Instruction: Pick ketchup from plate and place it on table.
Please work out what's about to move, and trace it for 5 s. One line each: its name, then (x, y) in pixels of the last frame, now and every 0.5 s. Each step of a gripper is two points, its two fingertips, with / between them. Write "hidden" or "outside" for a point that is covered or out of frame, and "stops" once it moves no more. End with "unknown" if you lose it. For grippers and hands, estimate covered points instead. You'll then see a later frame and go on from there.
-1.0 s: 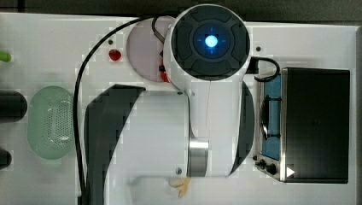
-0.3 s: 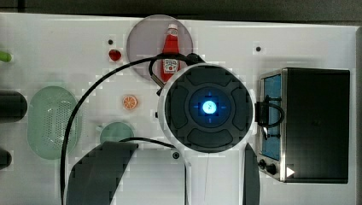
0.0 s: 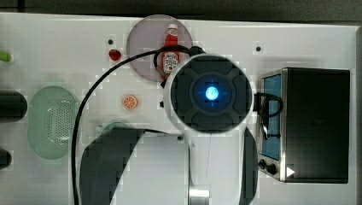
red ketchup bottle: (171, 55) (171, 55) (171, 55) (171, 55) (171, 55) hidden hidden hidden hidden hidden (200, 81)
gripper: (205, 122)/(176, 94) (198, 103)/(173, 82) (194, 89)/(168, 76) (194, 74)/(168, 67) (191, 67)/(167, 62) (186, 63)/(164, 60) (182, 62)/(162, 60) (180, 59)/(165, 58) (186, 61)/(168, 59) (204, 64)/(181, 58) (208, 94)/(188, 87)

